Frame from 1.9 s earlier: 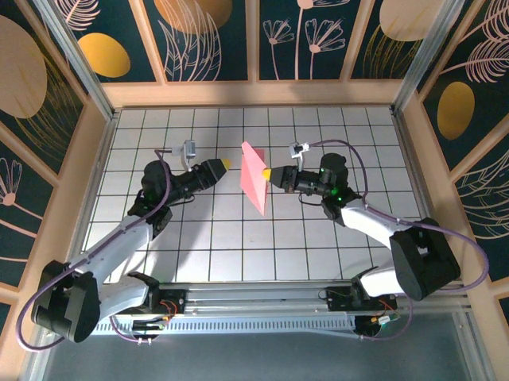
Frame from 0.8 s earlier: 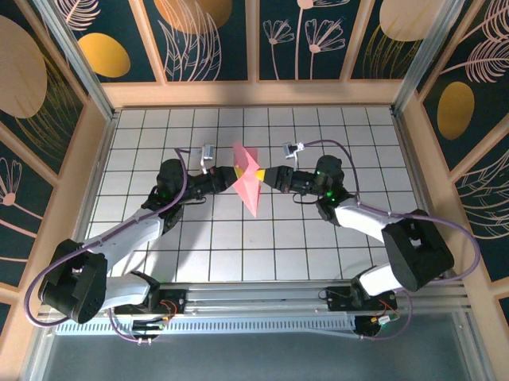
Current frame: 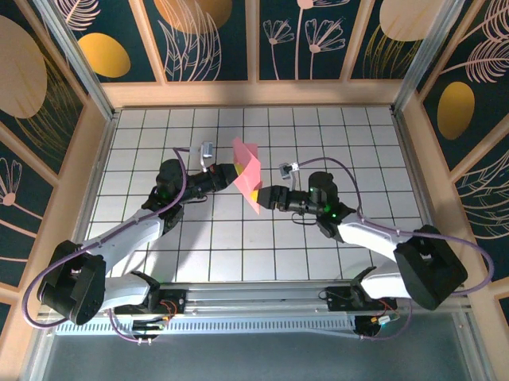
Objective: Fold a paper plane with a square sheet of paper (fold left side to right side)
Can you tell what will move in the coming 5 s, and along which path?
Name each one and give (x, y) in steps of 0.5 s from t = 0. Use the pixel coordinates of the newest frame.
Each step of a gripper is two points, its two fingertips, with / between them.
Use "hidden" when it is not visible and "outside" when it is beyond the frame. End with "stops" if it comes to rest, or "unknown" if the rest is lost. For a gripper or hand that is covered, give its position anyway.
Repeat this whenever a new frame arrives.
pink folded paper: (247, 171) (246, 170) (252, 174) (262, 184) (265, 195) (264, 198) (264, 198) (264, 198) (264, 199) (260, 199) (260, 205)
robot's left gripper: (242, 168)/(242, 168) (243, 168)/(243, 168) (216, 164)/(226, 161) (171, 164)/(185, 158) (169, 167)/(183, 160) (184, 170)/(198, 163) (219, 187)/(231, 180) (246, 193)/(255, 187) (253, 189)/(253, 189) (249, 185)/(250, 185) (250, 197)/(250, 197)
robot's right gripper: (252, 195)/(260, 195) (255, 183)/(256, 183) (262, 177)/(262, 177) (265, 189)/(265, 189) (263, 205)/(267, 202) (259, 198)/(277, 194) (284, 183)/(302, 189) (297, 179)/(311, 189) (299, 179)/(312, 188) (287, 189)/(299, 195) (265, 204)/(274, 203)

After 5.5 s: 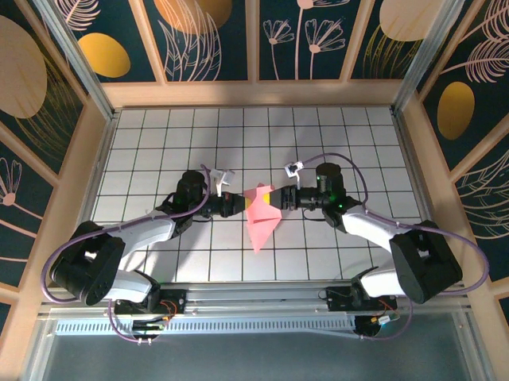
pink folded paper: (262, 214) (264, 218) (265, 215) (264, 216) (263, 217) (263, 218) (263, 219) (264, 219) (266, 218) (275, 214) (278, 216)
robot's left gripper: (250, 202)/(250, 202) (241, 203)/(249, 204) (234, 200)/(245, 204) (261, 223)/(273, 232) (260, 227)/(273, 237) (258, 228)/(268, 237) (262, 228)/(270, 234) (263, 230)/(265, 231) (266, 227)/(266, 227) (274, 220)/(274, 220) (280, 223)/(280, 223)
robot's right gripper: (264, 198)/(268, 196) (268, 197)/(268, 197) (273, 195)/(273, 196) (274, 199)/(274, 199) (275, 199)/(275, 199) (275, 200)/(275, 200) (275, 202)/(275, 202) (276, 202)/(276, 203) (297, 187)/(308, 193) (297, 202)/(307, 208) (290, 201)/(299, 207)

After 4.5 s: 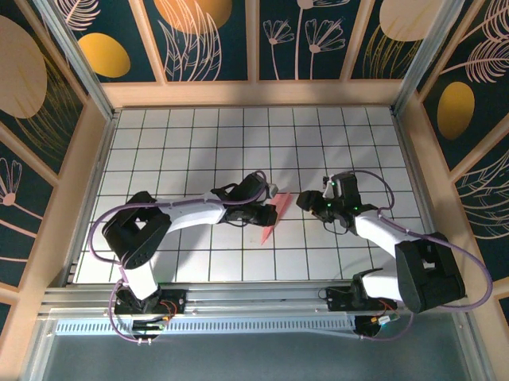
robot's right gripper: (297, 202)/(307, 208) (290, 202)/(299, 208) (284, 204)/(292, 210) (280, 206)/(289, 211) (278, 206)/(287, 212) stops

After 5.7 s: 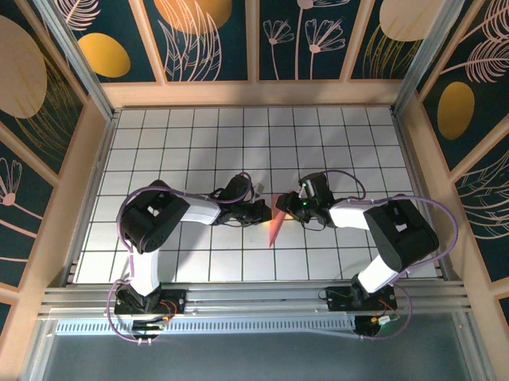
robot's left gripper: (272, 218)/(272, 218) (272, 218)/(272, 218) (272, 218)/(272, 218) (272, 218)/(272, 218) (272, 217)/(272, 217) (272, 217)/(272, 217) (272, 217)/(272, 217) (272, 217)/(272, 217) (272, 217)/(272, 217) (261, 211)/(266, 210) (274, 216)/(274, 216)
robot's right gripper: (277, 206)/(284, 211) (276, 205)/(284, 211) (277, 204)/(285, 209) (289, 202)/(291, 203) (281, 205)/(282, 206) (281, 208)/(281, 209) (282, 211)/(282, 211) stops

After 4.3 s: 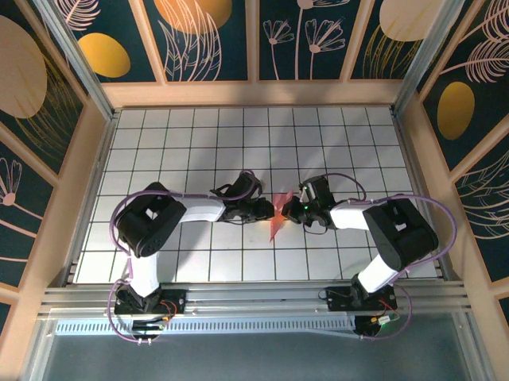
robot's left gripper: (268, 215)/(272, 214) (268, 208)/(269, 208) (276, 227)/(276, 227) (276, 232)/(276, 232) (275, 236)/(275, 236) (274, 237)/(274, 237) (274, 238)/(274, 238) (275, 238)/(275, 238) (274, 237)/(274, 237) stops

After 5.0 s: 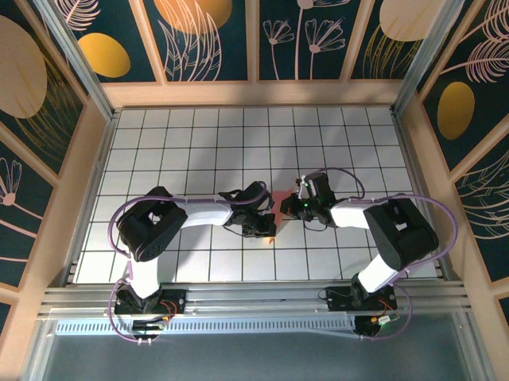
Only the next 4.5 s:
robot's left gripper: (272, 235)/(272, 235) (272, 234)/(272, 234) (272, 234)/(272, 234) (272, 233)/(272, 233) (272, 233)/(272, 233) (272, 233)/(272, 233) (272, 233)/(272, 233) (270, 223)/(271, 223) (270, 237)/(270, 237) (273, 236)/(273, 236)
robot's right gripper: (280, 209)/(281, 209) (283, 208)/(284, 208) (291, 197)/(291, 197) (302, 182)/(302, 183) (291, 203)/(291, 203) (277, 219)/(277, 219) (275, 220)/(275, 220) stops

